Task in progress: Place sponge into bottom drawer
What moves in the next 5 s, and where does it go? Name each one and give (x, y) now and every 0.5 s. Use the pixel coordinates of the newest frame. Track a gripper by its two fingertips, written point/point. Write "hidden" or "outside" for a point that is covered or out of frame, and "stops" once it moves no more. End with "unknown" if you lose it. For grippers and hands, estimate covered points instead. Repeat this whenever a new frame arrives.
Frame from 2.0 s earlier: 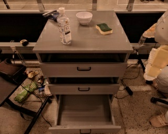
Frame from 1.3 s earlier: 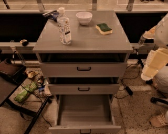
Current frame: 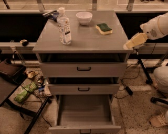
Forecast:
green and yellow sponge: (104, 29) (104, 29) (104, 29) (104, 29) (104, 29) (104, 29) (103, 28) (104, 26) (105, 25) (120, 21) (135, 17)
robot gripper with yellow fingers: (125, 47)/(141, 26) (123, 45)/(139, 24) (117, 36)/(134, 19) (110, 33)/(126, 20) (104, 33)/(119, 22) (99, 33)/(112, 24) (99, 31)/(107, 26) (101, 30)/(108, 24) (103, 28)/(110, 22) (117, 26)/(126, 18) (132, 23)/(143, 14)

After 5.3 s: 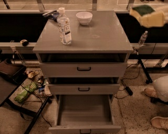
green and yellow sponge: (145, 15) (136, 42) (126, 69) (120, 77) (114, 86) (107, 98) (100, 106) (96, 108) (96, 106) (95, 107) (93, 109)
robot gripper with yellow fingers: (141, 21)/(154, 11) (133, 47)/(143, 39) (125, 73)/(132, 66) (119, 81)/(126, 75) (113, 89)/(120, 83) (106, 102)/(112, 96) (99, 110)/(105, 104) (95, 111)/(101, 105) (94, 110)/(100, 104) (94, 111)/(99, 105) (93, 112)/(97, 106)

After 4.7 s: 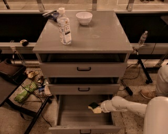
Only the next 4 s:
green and yellow sponge: (95, 107) (93, 110) (91, 112) (91, 112) (91, 113) (91, 114) (92, 116) stops
robot gripper with yellow fingers: (94, 111)/(99, 105) (92, 113)/(96, 107) (91, 115)/(94, 109) (90, 116)/(94, 108) (89, 117)/(94, 108) (92, 119)/(97, 107) (95, 121)/(100, 105) (100, 121)/(104, 102) (100, 118)/(105, 96)

